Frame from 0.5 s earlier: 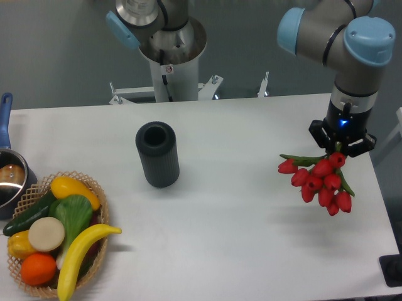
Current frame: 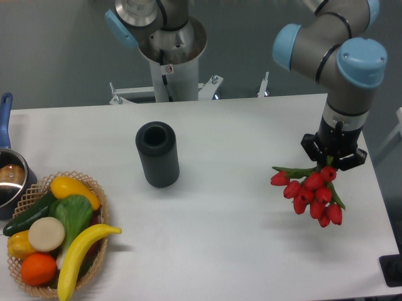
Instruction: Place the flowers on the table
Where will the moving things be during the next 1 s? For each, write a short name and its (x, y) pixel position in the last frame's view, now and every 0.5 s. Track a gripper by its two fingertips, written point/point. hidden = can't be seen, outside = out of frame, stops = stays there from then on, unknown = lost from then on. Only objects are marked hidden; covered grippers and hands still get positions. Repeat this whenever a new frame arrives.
red tulip bouquet: (312, 192) (299, 201) (286, 215)
gripper: (327, 172)/(327, 172) (317, 184)/(312, 182) (327, 190)/(291, 177)

